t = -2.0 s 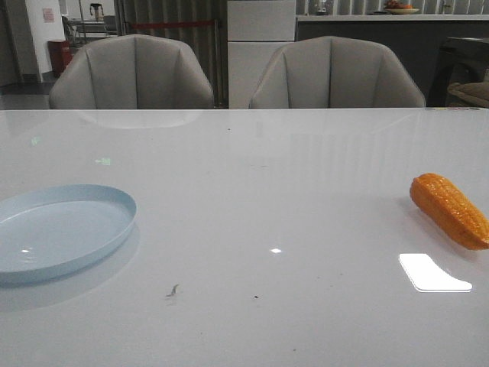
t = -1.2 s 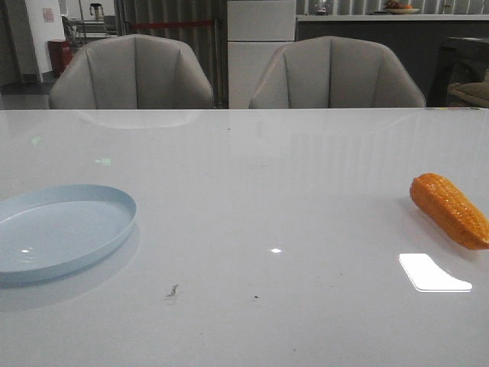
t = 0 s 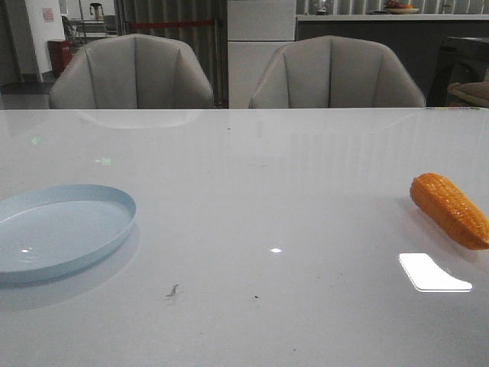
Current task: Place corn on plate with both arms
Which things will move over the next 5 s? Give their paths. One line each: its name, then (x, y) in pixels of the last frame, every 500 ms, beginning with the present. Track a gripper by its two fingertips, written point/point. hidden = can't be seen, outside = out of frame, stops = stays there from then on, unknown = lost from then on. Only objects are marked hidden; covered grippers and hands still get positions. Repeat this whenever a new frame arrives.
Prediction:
light blue plate: (50, 232) (50, 232) (50, 232) (50, 232) (50, 232) (50, 232) (50, 232) (51, 230) (52, 225) (88, 173) (199, 140)
robot's left gripper: outside outside outside outside outside outside outside outside outside (13, 184)/(22, 181) (131, 131)/(138, 128)

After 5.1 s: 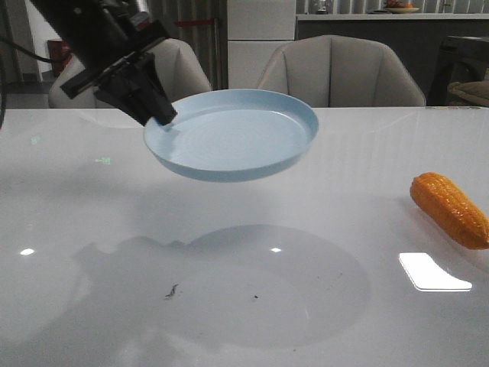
light blue plate: (231, 135) (245, 188) (260, 241) stops
robot's left gripper: (160, 135)/(167, 131) (192, 217)/(199, 215) (191, 234)/(202, 232) (200, 186)/(221, 181) (153, 35)/(174, 34) outside outside outside outside outside outside
robot's right gripper: outside outside outside outside outside outside outside outside outside (441, 181)/(480, 179) (435, 226)/(483, 224)

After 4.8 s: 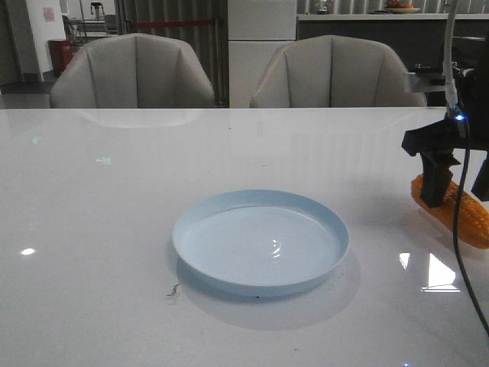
orange corn cob: (452, 211) (451, 210) (429, 134) (320, 127) (278, 196) (273, 224) stops
robot's right gripper: (436, 213)/(483, 210) (439, 229)/(481, 227) (419, 158)/(458, 156) (290, 128)/(317, 119) (259, 226)/(284, 212) (256, 244)/(285, 228) (220, 145)/(257, 139) outside outside outside outside

